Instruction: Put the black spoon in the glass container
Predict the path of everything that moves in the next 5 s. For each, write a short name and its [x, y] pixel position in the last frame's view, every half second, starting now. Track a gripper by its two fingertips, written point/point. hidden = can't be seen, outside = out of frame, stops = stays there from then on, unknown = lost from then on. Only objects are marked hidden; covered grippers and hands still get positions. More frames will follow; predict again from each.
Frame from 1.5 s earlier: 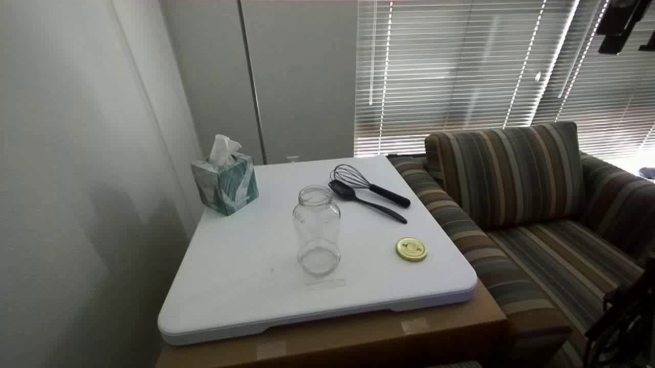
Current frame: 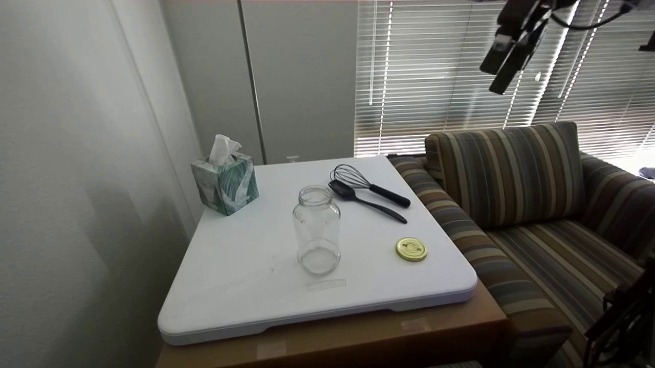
gripper: [498, 92]/[490, 73] [449, 108]/[444, 92] [437, 109]/[430, 99] [399, 126]/[393, 123] [357, 149]/[353, 155] [359, 149]/[353, 157] [359, 169]/[342, 178] [353, 175]/[334, 182] [352, 183]/[335, 195] [349, 182]/[335, 198] [357, 183]/[344, 199]

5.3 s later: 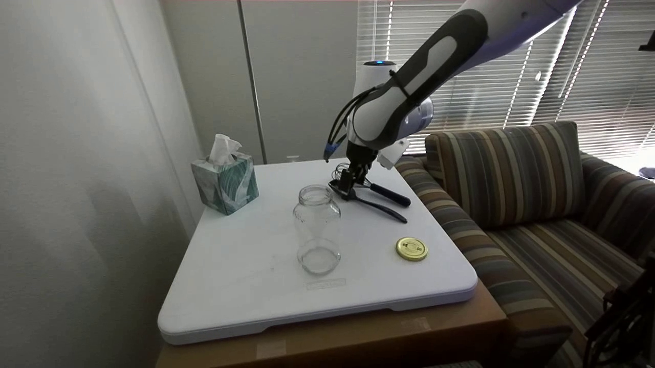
black spoon: [366, 201] [366, 201] [366, 201] [366, 201] [366, 201] [366, 201] [366, 201] [365, 199] [362, 191] [359, 183] [341, 165]
gripper: [360, 185]/[347, 200] [356, 187]/[341, 200] [354, 187]/[339, 199] [348, 188]/[334, 201] [342, 186]/[329, 199] [340, 181]/[326, 194] [347, 178]/[334, 191] [344, 183]/[334, 194] [341, 186]/[334, 194] [332, 177]/[324, 185] [310, 150]/[302, 157]

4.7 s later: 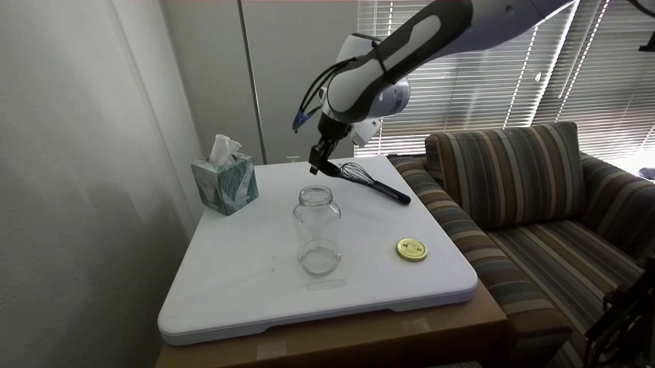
black spoon: [357, 180] [326, 153] [295, 126] [270, 103] [270, 96] [277, 104] [280, 104] [281, 102] [283, 104] [280, 121] [276, 147]
gripper: [322, 166]/[315, 173] [292, 134]/[285, 141] [242, 94]/[236, 98] [221, 63]/[215, 63] [218, 41]/[212, 37] [222, 40]/[218, 37] [239, 54]/[241, 60] [244, 38]/[248, 45] [242, 19]/[246, 25] [241, 56]/[243, 65] [235, 84]/[235, 94]

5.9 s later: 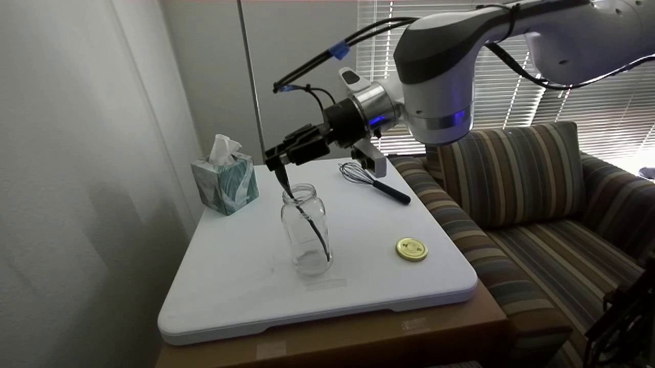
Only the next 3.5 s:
gripper: [268, 157]/[268, 165] [269, 158]/[269, 166] [272, 150]/[272, 165] [278, 135]/[278, 148] [269, 99]/[266, 109] [266, 70]/[259, 65] [326, 102]/[324, 101] [371, 144]/[368, 157]

